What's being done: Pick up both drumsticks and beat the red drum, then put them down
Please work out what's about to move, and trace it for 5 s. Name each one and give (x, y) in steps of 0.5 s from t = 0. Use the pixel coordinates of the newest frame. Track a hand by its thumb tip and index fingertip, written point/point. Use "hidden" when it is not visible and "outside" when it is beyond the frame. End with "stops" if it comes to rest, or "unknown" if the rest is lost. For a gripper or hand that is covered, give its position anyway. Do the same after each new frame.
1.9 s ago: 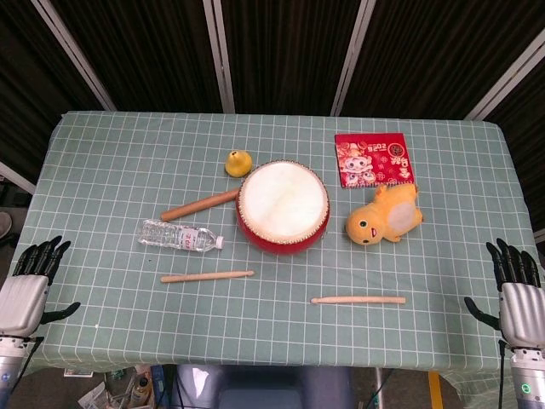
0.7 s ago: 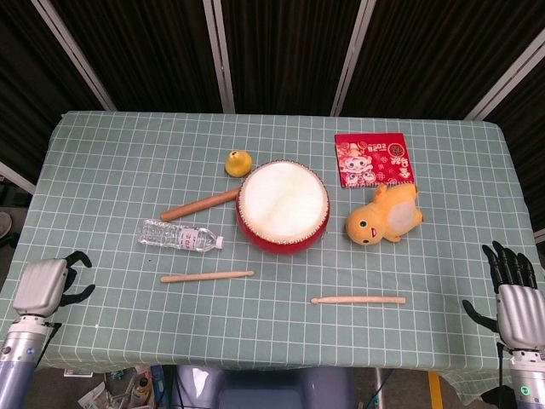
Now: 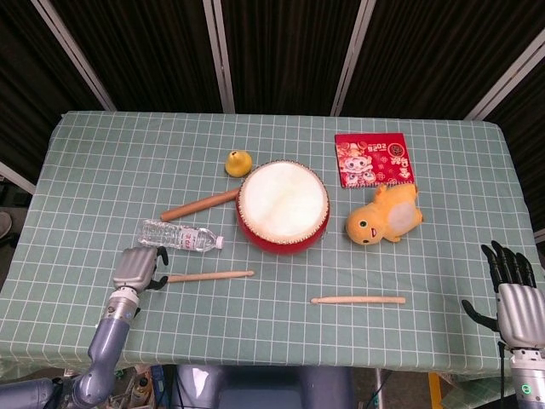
wooden drumstick: (207, 276) (207, 276) (208, 276) (200, 268) (167, 253) (155, 256) (154, 255) (153, 254) (154, 254) (154, 255) (161, 244)
wooden drumstick: (359, 300) (359, 300) (359, 300) (359, 300) (359, 300) (359, 300) (359, 300) (359, 300) (359, 299) (358, 292) (373, 266)
left robot hand: (167, 278)/(166, 264) (184, 283)/(184, 269) (190, 282)/(188, 273) (181, 273)/(180, 264) (143, 261)/(141, 251) (134, 263)/(130, 254) (133, 262)/(130, 253) (133, 262)/(129, 253) (133, 262)/(129, 253) (133, 262)/(129, 253) (139, 251)/(136, 242)
right robot hand: (463, 301)/(483, 246) (462, 301)/(481, 245) (462, 301)/(481, 245) (462, 301)/(482, 245) (446, 308)/(451, 264) (410, 312)/(411, 288) (397, 307)/(399, 291) (388, 305)/(389, 293) (385, 304)/(386, 294) (385, 299)/(385, 290) (401, 277)/(402, 268)

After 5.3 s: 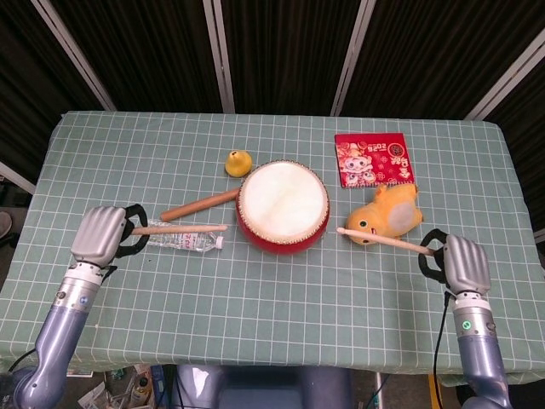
wooden drumstick: (171, 229) (204, 184) (246, 159) (229, 181) (238, 158) (235, 132) (225, 139) (238, 146) (257, 152) (229, 192) (226, 166)
wooden drumstick: (392, 242) (386, 220) (387, 219) (398, 218) (389, 217) (361, 192) (342, 211) (356, 215) (377, 212) (395, 214) (385, 201)
left robot hand: (147, 235)/(145, 226) (181, 188)/(179, 180) (223, 164)/(221, 154) (212, 185)/(211, 176) (217, 161)/(216, 151) (209, 135)/(207, 125) (200, 142)/(198, 132) (213, 148)/(211, 138) (232, 153)/(230, 144) (212, 195)/(211, 186) (205, 169)/(204, 159)
right robot hand: (422, 255)/(423, 245) (414, 236)/(416, 226) (417, 231)/(419, 222) (425, 234)/(427, 224) (419, 230)/(421, 220) (393, 206)/(395, 196) (373, 219)/(374, 210) (387, 221)/(388, 212) (408, 219)/(410, 210) (424, 226)/(426, 217) (414, 215)/(416, 206)

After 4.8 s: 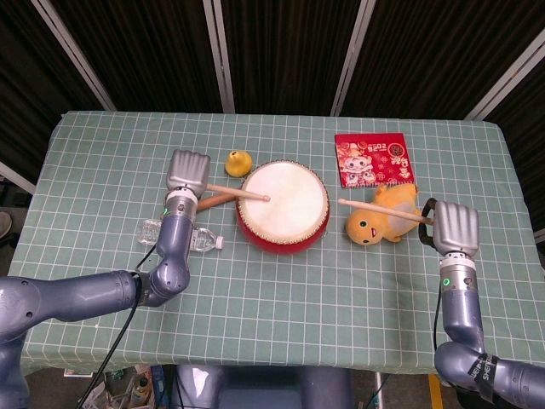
wooden drumstick: (224, 189) (230, 132) (221, 135) (221, 147) (220, 186) (214, 242) (224, 265) (230, 271) (225, 267) stops
wooden drumstick: (393, 212) (373, 185) (345, 195) (359, 202) (378, 223) (394, 266) (391, 288) (386, 295) stops
left robot hand: (205, 191)/(205, 181) (205, 135)/(203, 126) (197, 137)/(194, 128) (197, 149)/(195, 140) (195, 189)/(193, 179) (190, 245)/(189, 236) (202, 269)/(201, 260) (209, 274)/(210, 264) (204, 272)/(206, 258) (188, 270)/(192, 245) (128, 272)/(129, 225)
right robot hand: (422, 224)/(423, 216) (402, 201)/(404, 192) (376, 207)/(377, 198) (390, 210)/(390, 200) (410, 233)/(411, 223) (424, 277)/(426, 267) (422, 297)/(422, 287) (418, 303)/(418, 293) (420, 305)/(418, 288) (425, 300)/(424, 265) (438, 288)/(446, 238)

